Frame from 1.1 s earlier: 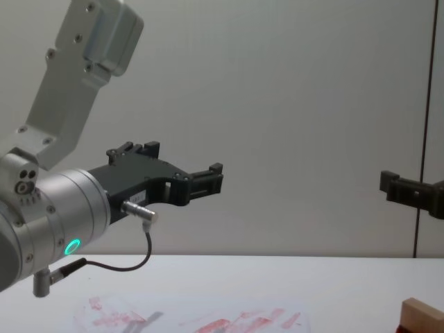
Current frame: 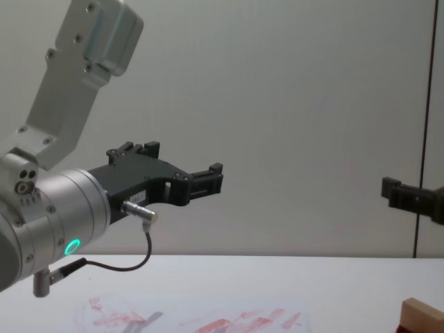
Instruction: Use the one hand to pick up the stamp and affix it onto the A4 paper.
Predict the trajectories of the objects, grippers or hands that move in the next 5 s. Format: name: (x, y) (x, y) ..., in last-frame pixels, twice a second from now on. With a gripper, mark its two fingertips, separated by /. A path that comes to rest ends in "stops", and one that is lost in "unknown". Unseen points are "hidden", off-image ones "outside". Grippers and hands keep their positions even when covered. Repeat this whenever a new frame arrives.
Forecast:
wooden block stamp: (425, 321) (425, 321) (425, 321) (425, 321) (425, 321) (425, 321) (425, 321) (414, 311) (389, 284) (363, 257) (327, 277)
right gripper: (389, 187)/(443, 172) (397, 224)/(443, 208) (401, 250)/(443, 233) (398, 268)/(443, 250) (396, 286)/(443, 268) (398, 303)/(443, 284) (407, 313)/(443, 297) (408, 307)/(433, 295) (387, 280)/(407, 270) (365, 254)/(381, 245) (327, 275)/(343, 265)

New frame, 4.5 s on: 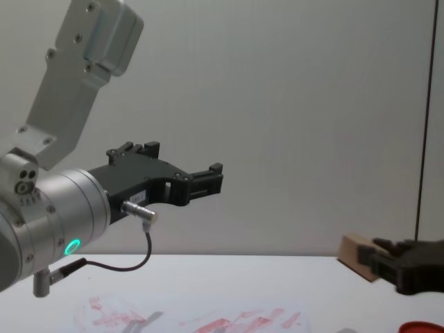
wooden block stamp: (363, 257) (327, 277) (291, 297) (275, 319) (274, 330) (273, 331) (290, 298) (327, 257) (364, 272) (400, 286) (424, 299)
right gripper: (365, 254)/(381, 245) (327, 275)/(343, 265) (290, 296)/(305, 285) (273, 318)/(288, 307) (271, 331)/(286, 319) (271, 332)/(286, 320) (288, 298)/(303, 286) (326, 255)/(342, 245) (364, 269)/(379, 259) (401, 283)/(416, 274) (421, 295)/(440, 285)

